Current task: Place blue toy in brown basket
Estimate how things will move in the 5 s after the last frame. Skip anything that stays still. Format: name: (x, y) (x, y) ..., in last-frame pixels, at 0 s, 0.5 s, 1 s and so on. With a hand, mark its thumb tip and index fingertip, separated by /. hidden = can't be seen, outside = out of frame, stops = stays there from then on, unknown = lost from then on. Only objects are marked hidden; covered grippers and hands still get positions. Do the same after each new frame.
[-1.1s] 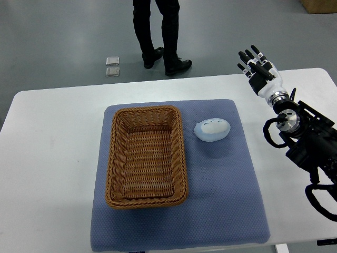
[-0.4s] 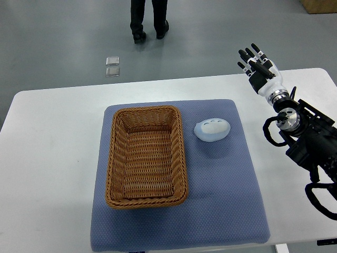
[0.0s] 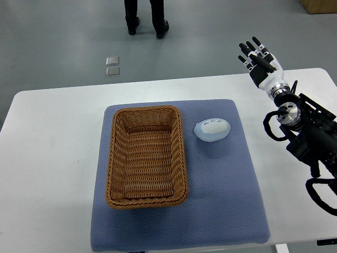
light blue plush toy: (212, 130) (212, 130) (212, 130) (212, 130) (212, 130) (212, 130) (212, 130) (213, 130) (221, 121) (214, 95) (181, 91)
black and white robot hand: (241, 45)/(253, 38) (229, 45)/(244, 27) (231, 86)/(220, 51) (227, 105)/(209, 75) (223, 123)/(198, 100) (213, 133)/(194, 108) (212, 137)/(193, 111) (213, 137)/(199, 119) (218, 123)/(209, 110) (211, 95)/(203, 82) (178, 92)/(169, 78)

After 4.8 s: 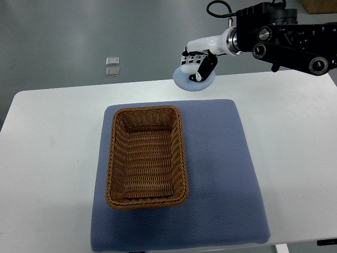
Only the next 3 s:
light blue plush toy: (194, 78) (161, 112) (141, 135) (137, 144) stops
black and white robot hand: (191, 78)/(182, 64) (159, 113)/(149, 99) (140, 136)/(128, 122) (150, 136)/(133, 117) (172, 103)/(160, 75) (190, 77)/(190, 48) (209, 54)/(219, 37)

